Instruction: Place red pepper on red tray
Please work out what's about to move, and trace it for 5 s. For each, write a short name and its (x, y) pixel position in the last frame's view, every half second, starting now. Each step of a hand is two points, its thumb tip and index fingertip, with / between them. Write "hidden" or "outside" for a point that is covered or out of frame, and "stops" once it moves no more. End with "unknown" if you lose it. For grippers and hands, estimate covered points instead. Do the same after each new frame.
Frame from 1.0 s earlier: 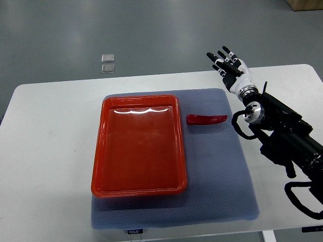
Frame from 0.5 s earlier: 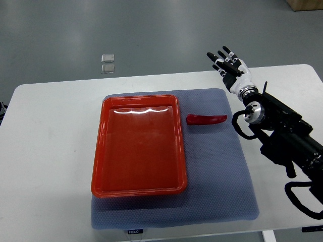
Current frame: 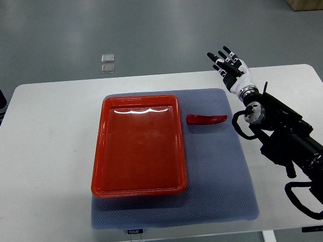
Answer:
red pepper: (206, 119) (206, 119) (206, 119) (206, 119) (206, 119) (206, 119) (206, 119) (206, 120) (203, 117) (198, 105) (160, 112)
black and white robot hand: (208, 54)/(224, 47) (213, 54)/(230, 48) (221, 52)/(237, 44) (222, 53)/(239, 42) (200, 79)/(201, 46) (209, 121)/(190, 93) (213, 129)/(195, 106) (206, 128)/(193, 113) (202, 123)/(193, 112) (197, 110)/(189, 99) (161, 118)/(152, 106)

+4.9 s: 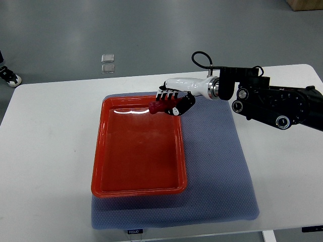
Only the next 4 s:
red pepper: (166, 105) (140, 135) (144, 138) (146, 141) stops
black and white robot hand: (166, 112)/(157, 99) (141, 141)/(131, 129) (145, 147)/(127, 125) (148, 133)/(130, 103) (161, 90)/(157, 61) (194, 56)/(203, 38) (226, 53)/(234, 45) (242, 64)/(242, 52) (242, 68)/(242, 56)

